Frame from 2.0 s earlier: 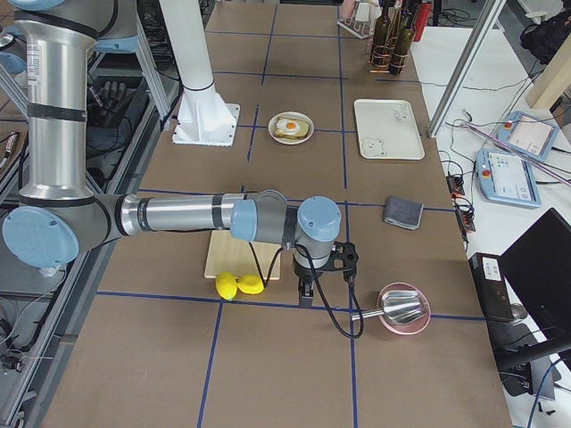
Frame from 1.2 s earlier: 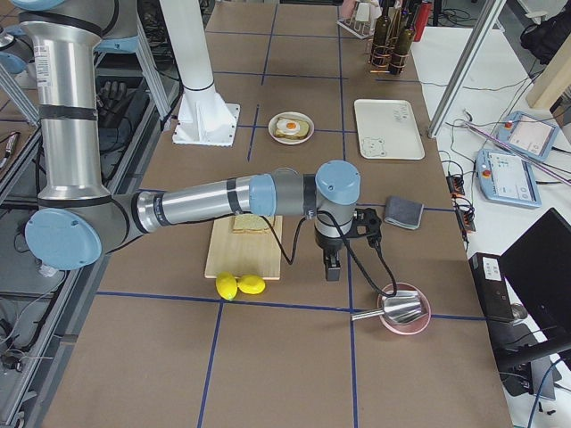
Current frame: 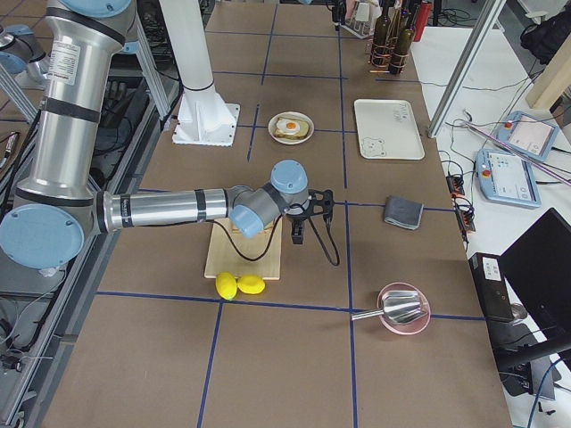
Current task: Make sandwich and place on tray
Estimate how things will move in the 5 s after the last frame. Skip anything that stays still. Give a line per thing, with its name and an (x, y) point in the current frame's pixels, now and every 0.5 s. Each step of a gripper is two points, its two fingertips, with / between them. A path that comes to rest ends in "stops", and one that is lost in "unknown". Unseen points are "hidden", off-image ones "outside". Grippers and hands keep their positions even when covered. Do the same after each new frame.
plain bread slice: (252, 222) (252, 222) (252, 222) (252, 222) (252, 222) (252, 222) (253, 221) (255, 217) (258, 206) (261, 194) (271, 173)
yellow lemon: (227, 285) (227, 285) (227, 285) (227, 285) (227, 285) (226, 286) (221, 288) (215, 290) stops
robot's left gripper: (341, 24)/(336, 30) (332, 46)/(329, 49) (328, 53)/(326, 56) (327, 53)/(325, 56) (328, 53)/(325, 56) (328, 53)/(325, 56) (328, 54)/(325, 56) (328, 54)/(326, 56) (326, 58)/(324, 60) (322, 67)/(320, 69) (317, 75)/(315, 77)
robot's right gripper: (303, 212)/(301, 238) (276, 207)/(273, 232) (267, 204)/(263, 227) (260, 208)/(256, 230) (256, 216)/(252, 238) (254, 223)/(251, 236) (253, 227)/(252, 231) (254, 221)/(254, 224) (257, 212)/(257, 212) (263, 195)/(262, 196) (273, 173)/(273, 174)

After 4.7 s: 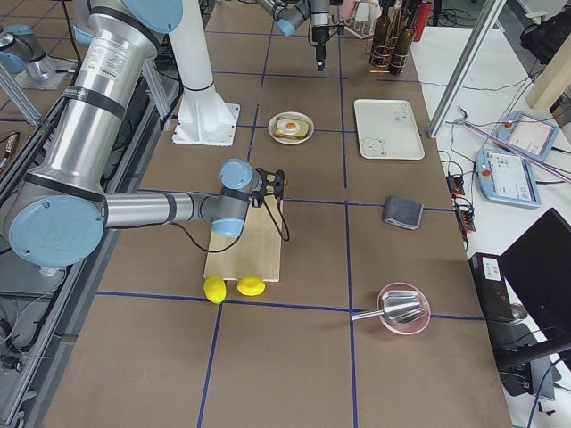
plain bread slice: (262, 190) (276, 164) (290, 139) (293, 125) (292, 120) (292, 122) (292, 124) (292, 124) hidden hidden hidden
robot's left gripper: (321, 69)/(319, 71) (315, 78)/(312, 79) (312, 82)/(310, 83) (311, 83)/(310, 84) (311, 83)/(309, 84) (312, 83)/(310, 85) (311, 89)/(309, 91) (305, 98)/(303, 100) (301, 106)/(300, 108) (297, 111)/(295, 113) (296, 113)/(295, 115)
robot's right gripper: (265, 188)/(265, 189) (279, 164)/(279, 165) (297, 140)/(297, 141) (296, 122)/(296, 123) (290, 123)/(290, 124) (291, 126)/(291, 127) (299, 120)/(297, 131) (308, 110)/(304, 131) (313, 106)/(309, 127) stops

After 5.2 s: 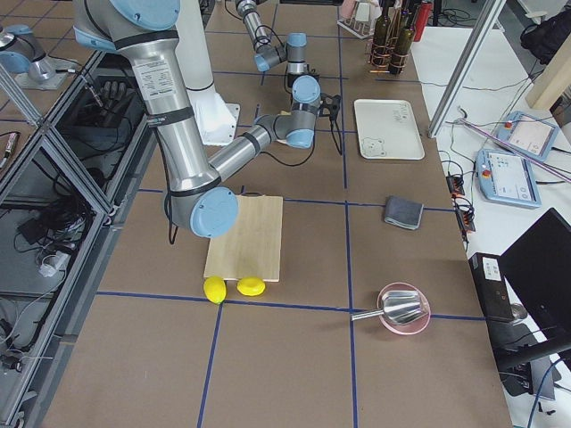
plain bread slice: hidden hidden hidden hidden (361, 105) (370, 106) (383, 108) (392, 111) (389, 114) stops
white plate with egg toast: (291, 128) (292, 126) (305, 124) (327, 120) (350, 116) (367, 115) (381, 117) (390, 120) (388, 123) stops
robot's left gripper: (295, 115)/(294, 116) (294, 116)/(294, 116) (298, 112)/(298, 112) (310, 105)/(310, 105) (336, 102)/(337, 102) (360, 102)/(361, 102) (372, 106)/(373, 106) (371, 112)/(372, 112) (367, 113)/(373, 114) (368, 107)/(375, 109) (362, 95)/(370, 97)

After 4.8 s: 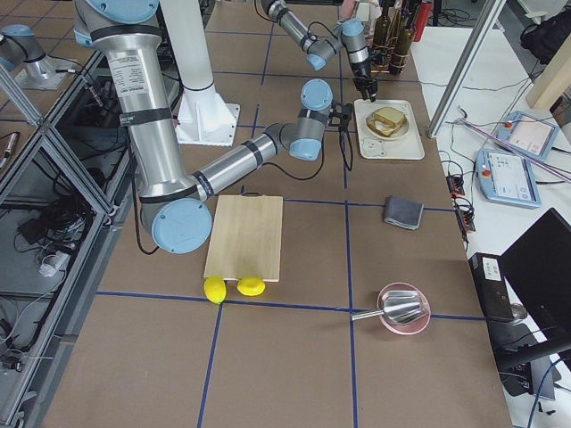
robot's left gripper: (365, 99)/(372, 101) (356, 87)/(364, 90) (348, 61)/(353, 67) (353, 32)/(352, 41) (355, 1)/(350, 13) outside outside outside/(310, 2) outside/(310, 1) outside outside
robot's right gripper: (322, 111)/(315, 135) (325, 111)/(318, 135) (329, 121)/(322, 146) (321, 168)/(318, 193) (311, 216)/(313, 242) (305, 246)/(311, 275) (298, 255)/(303, 286) (299, 258)/(303, 289) (301, 258)/(301, 290) (300, 266)/(301, 297) (303, 267)/(303, 298)

